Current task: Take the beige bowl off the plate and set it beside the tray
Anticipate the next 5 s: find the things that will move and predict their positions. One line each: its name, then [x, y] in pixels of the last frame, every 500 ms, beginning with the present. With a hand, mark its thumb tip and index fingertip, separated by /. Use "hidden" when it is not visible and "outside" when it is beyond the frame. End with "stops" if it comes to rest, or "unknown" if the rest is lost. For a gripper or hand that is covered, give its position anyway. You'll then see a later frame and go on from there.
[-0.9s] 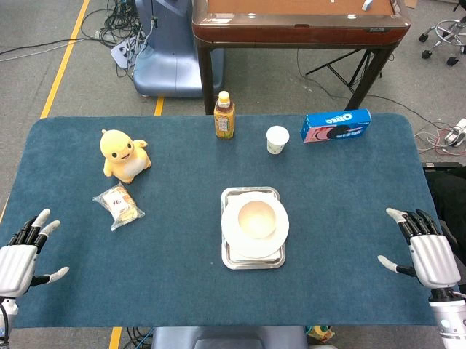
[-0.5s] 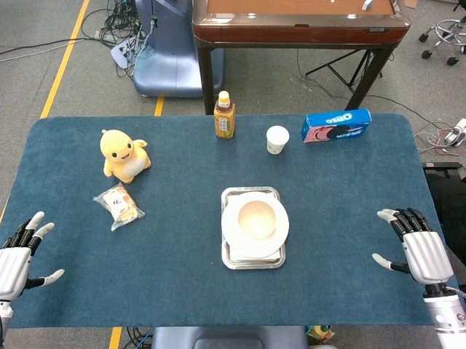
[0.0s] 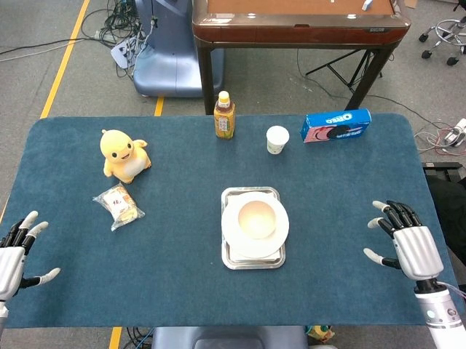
beige bowl: [257, 220] [257, 220] [257, 220] [257, 220] [257, 220] [257, 220] [256, 219] [269, 216] [275, 210] [298, 209] [314, 216]
left robot hand: [59, 270]/[47, 223] [55, 272]/[44, 226] [50, 271]/[38, 226] [44, 269]/[32, 233] [37, 267]/[25, 234] [32, 266]/[19, 233] [31, 265]/[17, 233] [31, 265]/[17, 233] [31, 265]/[17, 233] [32, 266]/[19, 234] [34, 266]/[21, 235]
right robot hand: [365, 250]/[369, 225] [330, 237]/[329, 214] [302, 234]/[297, 213] [291, 235]/[284, 214] [281, 237]/[273, 215] [272, 238]/[264, 218] [268, 237]/[260, 221] [265, 236]/[259, 223] [268, 232]/[262, 220] [288, 231]/[283, 220] [304, 236]/[299, 222]

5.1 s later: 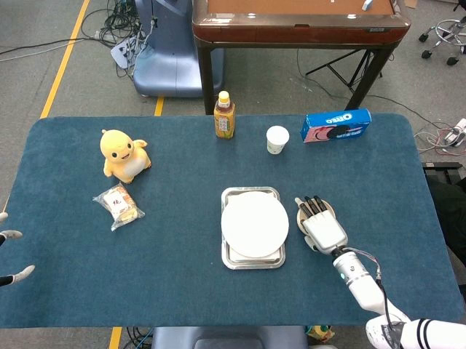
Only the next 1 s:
right robot hand: [307, 237]/[302, 223] [309, 247]/[300, 218] [344, 242]/[341, 206]

